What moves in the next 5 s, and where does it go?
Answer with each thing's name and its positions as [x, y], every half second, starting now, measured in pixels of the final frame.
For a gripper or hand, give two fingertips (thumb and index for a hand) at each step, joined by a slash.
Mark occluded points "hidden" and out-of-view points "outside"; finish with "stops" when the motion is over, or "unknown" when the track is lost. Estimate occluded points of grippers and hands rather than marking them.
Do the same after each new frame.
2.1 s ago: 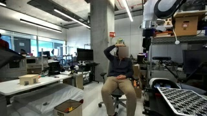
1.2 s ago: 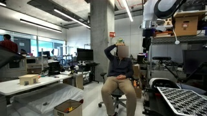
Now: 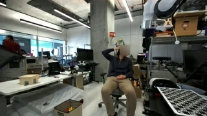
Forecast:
grey office chair: [118, 88] [118, 88] [118, 88] [118, 88] [119, 89] [121, 89] [123, 90] stops
white VR controller: hidden [201, 88] [200, 88] [198, 89] [198, 88] [197, 88] [188, 83] [183, 78] [178, 77] [178, 78] [174, 80]
seated person's left hand (as seen in image): [118, 50]/[120, 47] [117, 52]/[119, 50] [117, 62]/[117, 63] [117, 69]/[118, 72] [118, 72]/[120, 74] [119, 75]/[121, 77] [121, 75]/[124, 78] stops
seated person's right hand (as seen in image): [119, 76]/[117, 77] [119, 76]/[117, 77] [119, 76]/[117, 77] [120, 76]/[117, 77] [121, 75]/[117, 77] [121, 75]/[118, 77] [124, 76]/[120, 78] stops
operator's left hand (as seen in image): outside [200, 56]/[194, 57] [195, 67]/[189, 69] [193, 80]/[189, 82] [193, 73]/[189, 77] [192, 66]/[189, 71] [190, 82]/[186, 86] [184, 77]/[180, 81] [179, 76]/[175, 80] [179, 77]/[175, 81] [176, 79]/[173, 82]
operator's right hand (as seen in image): outside outside outside outside outside outside [199, 69]/[195, 66] [196, 86]/[194, 89] outside outside outside

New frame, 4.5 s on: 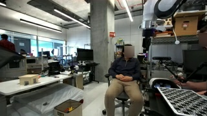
white VR controller: [178, 78] [174, 80] [170, 81] [166, 80] [163, 81] [165, 80] [168, 81] [171, 82] [175, 82] [178, 84] hidden
operator's left hand (as seen in image): [179, 77]/[175, 81] [176, 79]/[172, 82] [173, 81]/[169, 83] [170, 81]/[166, 83] [168, 81]/[164, 84] [169, 81]/[165, 84] [172, 82]/[168, 84] [175, 82]/[171, 85] [178, 82]/[175, 85] [182, 83]/[179, 87] outside
gripper: [147, 51]/[145, 53] [144, 51]/[142, 53] [139, 55]/[137, 57] [130, 54]/[127, 56] [127, 55]/[123, 57] [125, 56]/[120, 57] [125, 56]/[120, 58] [128, 58]/[123, 61] [132, 58]/[128, 61] [137, 59]/[133, 62] [137, 59]/[134, 62]

